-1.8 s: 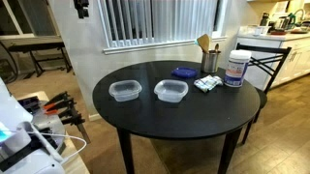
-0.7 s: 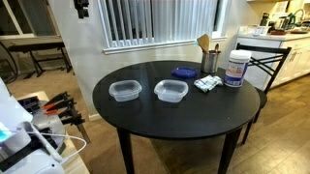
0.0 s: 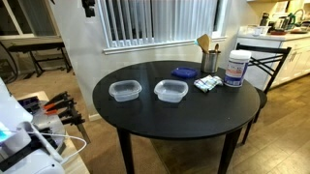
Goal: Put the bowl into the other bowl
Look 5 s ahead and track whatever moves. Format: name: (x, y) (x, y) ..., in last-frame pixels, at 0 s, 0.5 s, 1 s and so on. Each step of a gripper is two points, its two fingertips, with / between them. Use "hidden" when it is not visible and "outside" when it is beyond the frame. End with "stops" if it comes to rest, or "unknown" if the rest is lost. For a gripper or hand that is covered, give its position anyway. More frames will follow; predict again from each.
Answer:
gripper: (93, 16)/(89, 17) (103, 26)/(100, 25) (114, 40)/(110, 38) (121, 46)/(117, 44) (121, 47)/(118, 45) (123, 48)/(119, 46) (130, 57)/(128, 53) (132, 62)/(130, 58) (134, 63)/(131, 59) (135, 67)/(133, 62) (126, 73)/(129, 68)

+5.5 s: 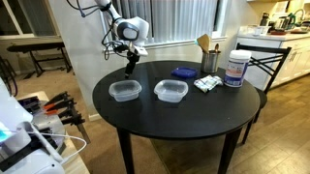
clear plastic bowl: (125, 90) (125, 90) (121, 92) (123, 93) (127, 93) (135, 82) (143, 71) (152, 70) (161, 75) (167, 77) (167, 80)
gripper: (126, 79)/(130, 74) (126, 82)/(129, 80) (129, 86)/(131, 84) (129, 87)/(130, 86) (130, 86)/(131, 86) (137, 74)/(137, 74) (147, 60)/(147, 60) (158, 58)/(159, 58) (170, 67)/(170, 67) (175, 68)/(176, 67) (174, 69)/(175, 68)

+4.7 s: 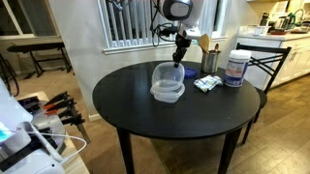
clear plastic bowl: (168, 77) (167, 82) (168, 84) (168, 84) (168, 84) (168, 85) (167, 89) stops
gripper: (176, 68)/(176, 67) (173, 70)/(175, 68) (170, 71)/(176, 67) (165, 71)/(170, 68) (167, 71)/(169, 70) (168, 70)/(168, 70) (168, 77)/(169, 77) (168, 79)/(168, 79) (169, 70)/(169, 70) (166, 63)/(168, 62) unknown

